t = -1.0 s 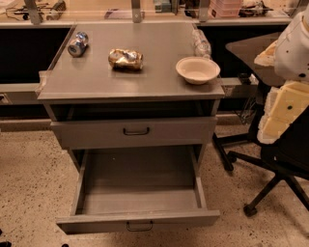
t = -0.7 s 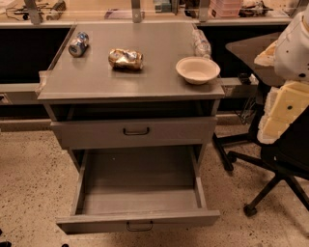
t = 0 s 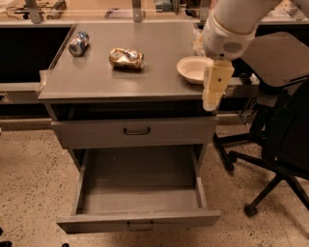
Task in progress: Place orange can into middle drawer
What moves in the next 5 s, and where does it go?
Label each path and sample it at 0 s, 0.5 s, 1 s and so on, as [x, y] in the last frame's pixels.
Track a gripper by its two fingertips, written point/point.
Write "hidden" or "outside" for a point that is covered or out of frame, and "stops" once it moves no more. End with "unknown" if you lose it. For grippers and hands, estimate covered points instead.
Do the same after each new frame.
crushed orange can: [126, 59] [126, 59] [126, 59] [126, 59] [126, 59] [126, 59] [125, 59] [122, 60] [117, 61] [111, 49] [111, 40]
robot gripper: [209, 108]/[196, 49] [180, 100]/[171, 49] [151, 91]/[147, 49] [132, 84]/[131, 48] [132, 80]/[134, 46] [131, 77]/[135, 46] [128, 75]/[132, 50] [125, 72]/[128, 53] [121, 69]/[124, 53] [116, 60]/[119, 40] [117, 54]/[121, 31]

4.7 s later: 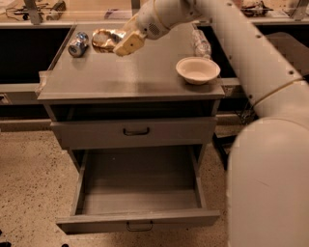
crushed orange can: [111, 41] [111, 40] [108, 61] [103, 93] [98, 125] [98, 131] [108, 152] [120, 178] [121, 182] [122, 178] [126, 177]
robot gripper: [117, 53]/[120, 32] [118, 54]/[122, 31] [115, 75]/[118, 52] [111, 107]/[113, 84] [107, 138]/[107, 115] [107, 142]/[107, 120] [115, 164]/[115, 144] [124, 189]/[124, 172] [124, 193]/[125, 176] [125, 189]/[126, 173] [129, 188]/[130, 172]

